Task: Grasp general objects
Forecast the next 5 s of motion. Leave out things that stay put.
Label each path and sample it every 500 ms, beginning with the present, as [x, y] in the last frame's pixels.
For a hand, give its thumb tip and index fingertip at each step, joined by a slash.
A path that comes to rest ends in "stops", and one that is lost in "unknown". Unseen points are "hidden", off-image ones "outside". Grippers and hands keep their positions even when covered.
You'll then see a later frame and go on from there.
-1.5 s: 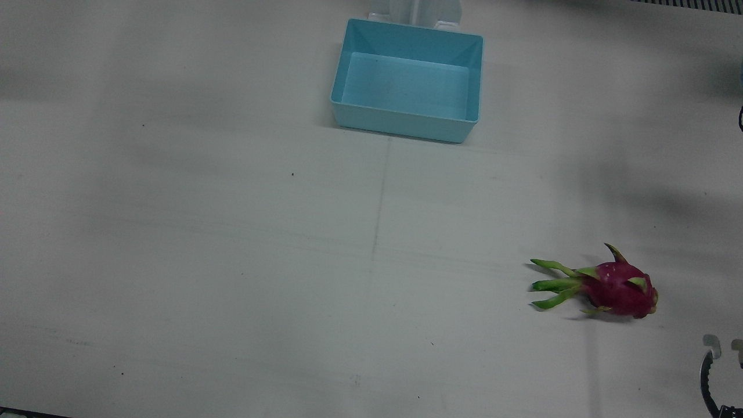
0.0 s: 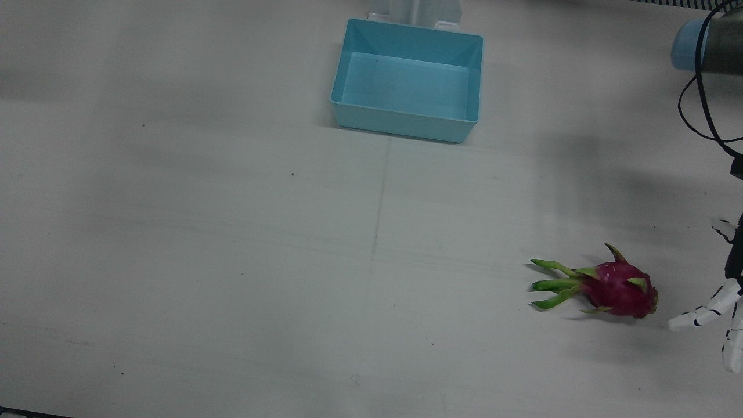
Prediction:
pink dragon fruit: [605, 286] [605, 286] [605, 286] [605, 286] [605, 286] [604, 285] [602, 284] [600, 282] [600, 274] [588, 261] [556, 240]
white five-fingered robot hand: [714, 222]/[671, 325] [689, 228]/[648, 325] [664, 234]/[624, 324] [647, 239]/[607, 328] [638, 244]/[597, 335] [632, 247]/[590, 332] [627, 249]/[587, 322] [623, 251]/[584, 312] [622, 253]/[590, 300] [612, 249]/[583, 284] [583, 229]/[547, 263]

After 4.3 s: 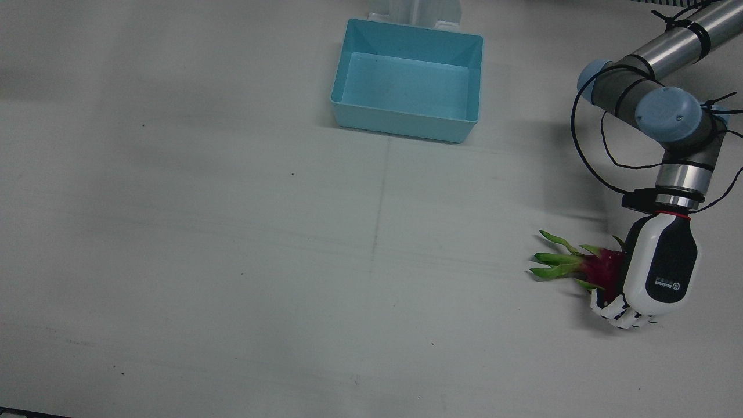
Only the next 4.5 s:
pink dragon fruit: [599, 268] [567, 247] [534, 225] [487, 159] [439, 93] [395, 29] [397, 10] [402, 23] [410, 60] [414, 84]
white five-fingered robot hand: [622, 255]/[596, 291] [593, 236]/[560, 270] [563, 216]/[524, 248] [515, 152]/[470, 176] [467, 88]/[416, 105] [422, 27]/[366, 36] [423, 10]/[371, 12] [432, 12]/[383, 14] [448, 28]/[399, 35] [457, 38]/[410, 49]

